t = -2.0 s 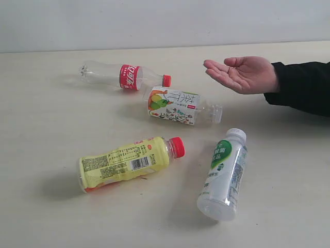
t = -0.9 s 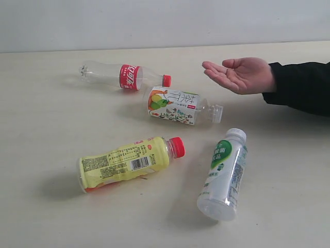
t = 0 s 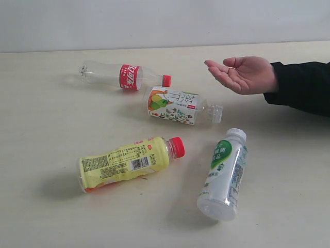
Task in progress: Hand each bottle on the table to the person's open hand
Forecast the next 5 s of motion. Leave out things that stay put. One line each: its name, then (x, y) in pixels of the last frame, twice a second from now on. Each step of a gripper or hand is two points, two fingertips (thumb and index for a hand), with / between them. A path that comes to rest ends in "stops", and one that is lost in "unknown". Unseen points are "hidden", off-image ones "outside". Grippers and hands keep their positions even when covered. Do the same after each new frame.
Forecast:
white bottle with green label: (223, 176) (223, 176) (223, 176) (223, 176) (222, 175) (217, 174) (218, 172) (235, 128) (246, 84) (246, 64) (233, 67)
person's hand: (223, 61)/(205, 61) (223, 61)/(206, 61) (222, 61)/(205, 61) (222, 61)/(205, 61) (222, 61)/(205, 61) (222, 62)/(205, 62) (222, 62)/(205, 62) (222, 63)/(204, 64) (221, 64)/(203, 65) (221, 65)/(203, 68) (219, 66)/(201, 72)
robot's left gripper: outside outside (110, 113)/(110, 113) (197, 144)/(221, 162) (215, 163)/(256, 193) (209, 166)/(245, 195) (211, 170)/(242, 193) (266, 103)/(312, 109) (274, 53)/(309, 28) (249, 81)/(275, 60) (237, 83)/(262, 63)

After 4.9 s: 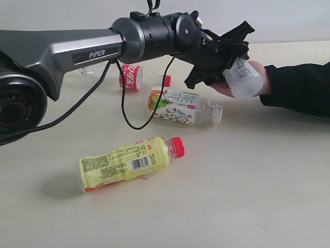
person's hand: (220, 66)/(201, 71) (218, 67)/(199, 74) (218, 66)/(201, 70) (222, 63)/(206, 63) outside outside outside outside (226, 59)/(212, 62) (224, 66)/(206, 72) (223, 67)/(204, 74)
robot's left gripper: (237, 83)/(262, 63) (231, 89)/(268, 61) (229, 88)/(273, 61) (230, 65)/(286, 44) (180, 49)/(230, 67) (113, 49)/(110, 96) (109, 7)/(107, 53) (102, 21)/(98, 65) (111, 31)/(109, 74) (123, 29)/(117, 68) (117, 48)/(115, 66)

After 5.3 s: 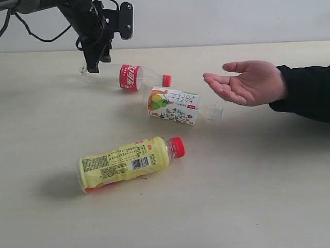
clear cola bottle with red label: (125, 76) (125, 76) (125, 76) (128, 70) (131, 64) (131, 61) (147, 66) (167, 73) (220, 77) (261, 77) (253, 77)
person's hand: (223, 67)/(203, 75) (225, 64)/(205, 72) (221, 69)/(201, 79) (220, 69)/(200, 78) (220, 69)/(200, 78) (219, 69)/(199, 78) (219, 69)/(199, 78) (219, 69)/(199, 78) (219, 69)/(200, 80) (222, 70)/(202, 81) (224, 70)/(204, 82)
robot's left gripper: (117, 51)/(115, 65) (119, 45)/(115, 81) (125, 57)/(121, 91) (126, 54)/(123, 88) (131, 51)/(129, 84) (132, 60)/(133, 76) (99, 27)/(115, 36) (143, 55)/(167, 64) (234, 87)/(271, 87) (250, 83)/(279, 69) (246, 82)/(272, 69)

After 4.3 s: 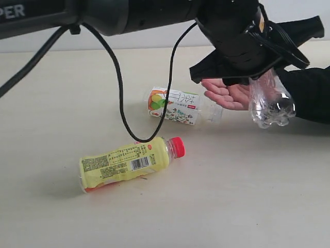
clear cola bottle with red label: (264, 76) (256, 77) (248, 77) (243, 78) hidden hidden hidden hidden hidden hidden hidden
person's hand: (221, 70)/(202, 81) (223, 70)/(203, 82) (225, 70)/(205, 82) (227, 70)/(206, 83) outside outside outside (236, 76)/(220, 82) (232, 71)/(211, 78) (232, 67)/(209, 74) (233, 66)/(210, 75)
robot's left gripper: (259, 86)/(292, 75) (244, 86)/(270, 72) (244, 88)/(269, 75) (236, 91)/(280, 69) (230, 91)/(283, 69) (212, 56)/(276, 54) (165, 82)/(202, 123) (145, 120)/(174, 166) (112, 125)/(135, 173) (111, 118)/(136, 163) (113, 119)/(138, 163)

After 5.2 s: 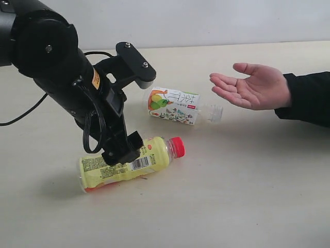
yellow bottle with red cap: (130, 163) (130, 163) (130, 163) (130, 163) (130, 163) (131, 163) (135, 151) (165, 114) (225, 68) (245, 68) (232, 82)
person's hand: (233, 66)/(210, 75) (233, 66)/(210, 76) (232, 67)/(209, 77) (232, 67)/(209, 77) (232, 67)/(209, 78) (231, 68)/(209, 78) (231, 68)/(209, 78) (230, 70)/(209, 81) (229, 73)/(208, 85) stops
robot's left gripper: (113, 119)/(137, 165) (112, 125)/(128, 175) (119, 133)/(132, 183) (127, 143)/(138, 191) (131, 149)/(142, 196) (131, 150)/(141, 195) (131, 158)/(138, 188) (176, 121)/(205, 134) (244, 66)/(285, 54) (230, 81)/(266, 70) (226, 86)/(260, 77)

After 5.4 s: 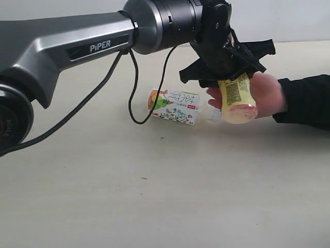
yellow bottle with red cap: (235, 86) (238, 89) (238, 89) (247, 84) (260, 77) hidden hidden hidden hidden hidden hidden
person's hand: (232, 74)/(207, 89) (233, 75)/(208, 91) (232, 76)/(206, 92) (240, 69)/(215, 78) (253, 59)/(230, 65) outside outside outside (230, 95)/(210, 115) (237, 95)/(210, 115) (239, 97)/(211, 116)
robot's left gripper: (229, 89)/(262, 80) (235, 93)/(267, 83) (230, 94)/(273, 82) (230, 56)/(280, 51) (216, 53)/(217, 54) (213, 24)/(214, 24) (204, 24)/(204, 25) (170, 10)/(170, 11) (167, 32)/(167, 33) (175, 79)/(175, 79) (183, 72)/(174, 105)

